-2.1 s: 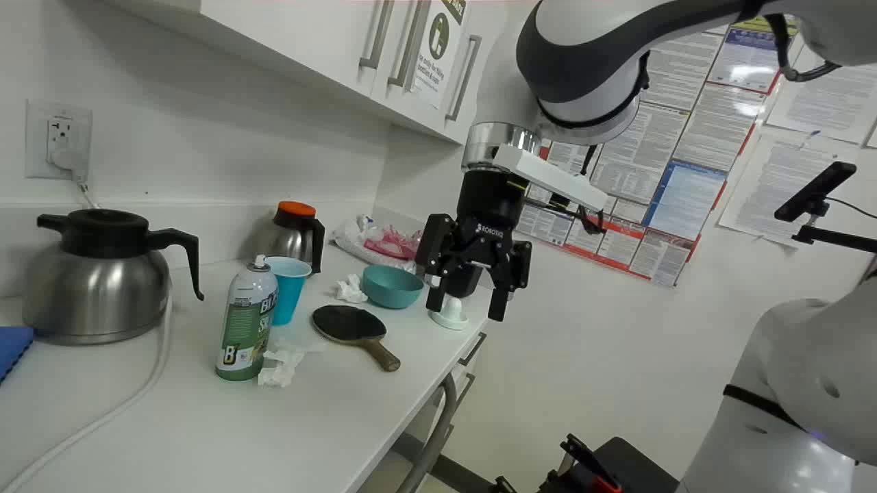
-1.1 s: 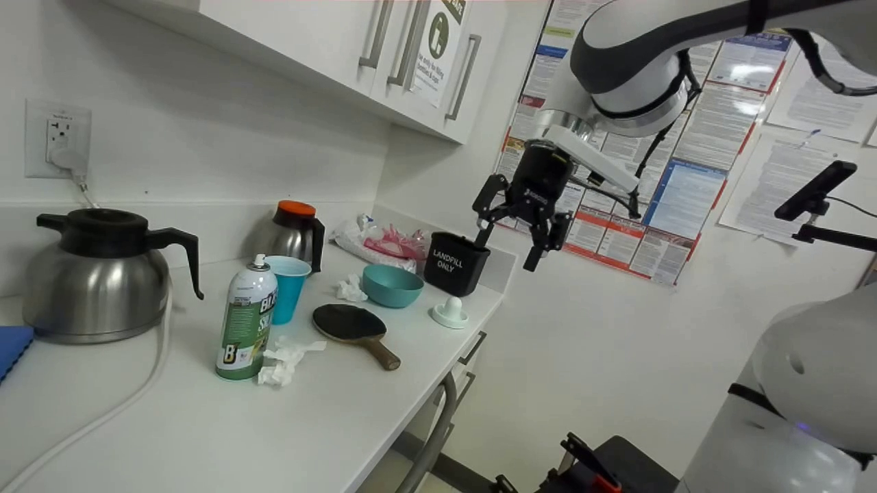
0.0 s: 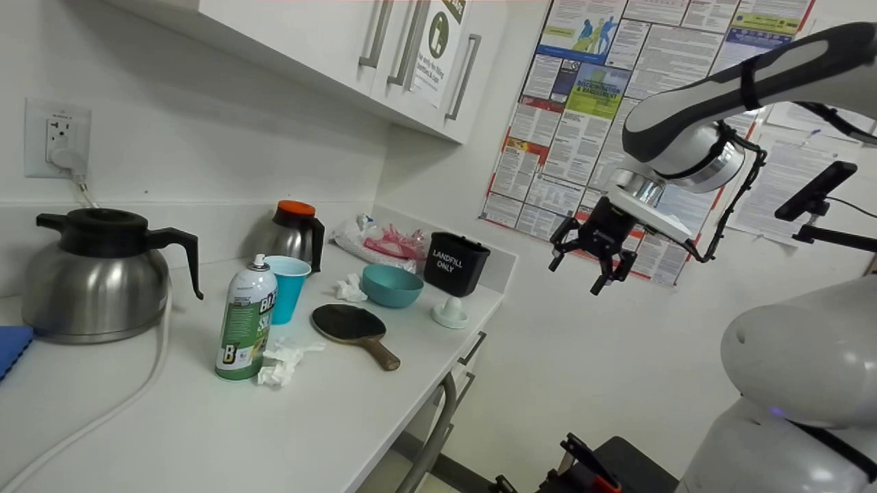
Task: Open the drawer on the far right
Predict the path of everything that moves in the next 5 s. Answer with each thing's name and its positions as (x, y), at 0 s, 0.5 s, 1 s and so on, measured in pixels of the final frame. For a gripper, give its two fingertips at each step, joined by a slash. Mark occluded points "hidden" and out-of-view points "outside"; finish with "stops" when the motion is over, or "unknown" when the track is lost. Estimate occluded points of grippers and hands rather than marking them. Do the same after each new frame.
gripper: (589, 292)/(551, 270) (578, 265)/(546, 245) (572, 276)/(547, 255) (567, 296)/(546, 273) (560, 296)/(540, 272) (540, 317)/(525, 290) (533, 346)/(523, 318) (527, 358)/(517, 330) (520, 363)/(511, 335) (508, 371)/(503, 343) (505, 375)/(504, 347)

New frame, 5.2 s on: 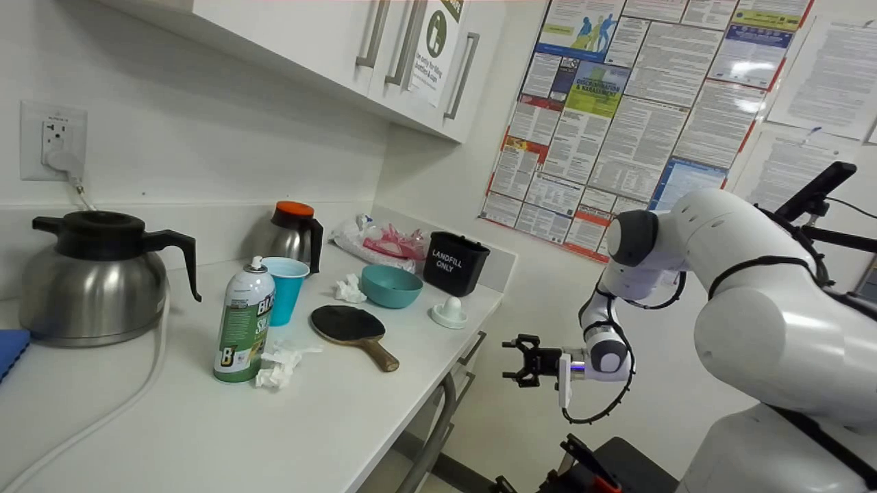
white-fronted wooden drawer: (458, 364) (458, 364) (458, 364) (458, 364) (458, 364) (458, 364) (464, 366) (479, 369) (494, 374) (509, 380) (520, 384)
gripper: (503, 375)/(502, 347) (485, 375)/(486, 348) (477, 374)/(480, 347) (471, 364)/(475, 340) (467, 353)/(468, 343) (466, 351)/(467, 347) (474, 355)/(475, 350) (500, 366)/(502, 362) (526, 379)/(528, 374) (552, 391)/(554, 387) (572, 401)/(574, 396)

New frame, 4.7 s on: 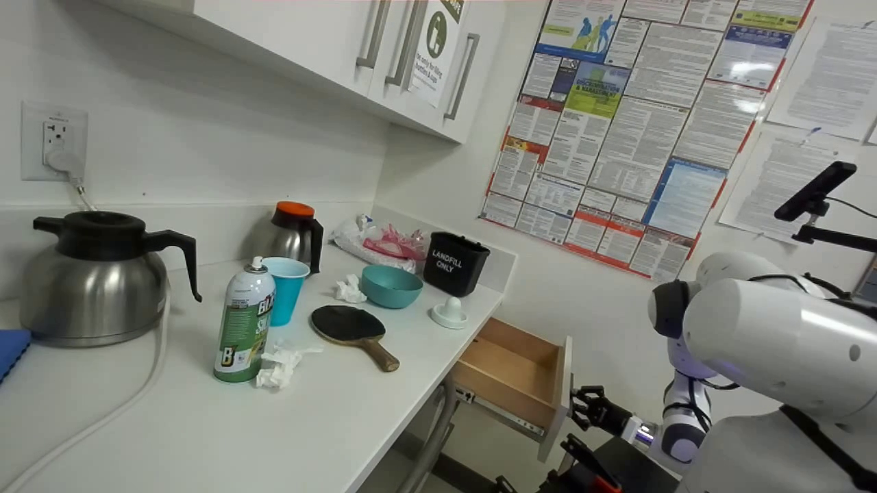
gripper: (561, 395)/(563, 391) (574, 402)/(576, 397) (572, 411)/(577, 398) (578, 431)/(584, 402) (589, 427)/(594, 399) (601, 414)/(606, 386) (618, 392)/(620, 361) (625, 371)/(616, 339) (625, 363)/(604, 333) (621, 365)/(597, 337) (623, 366)/(598, 337)

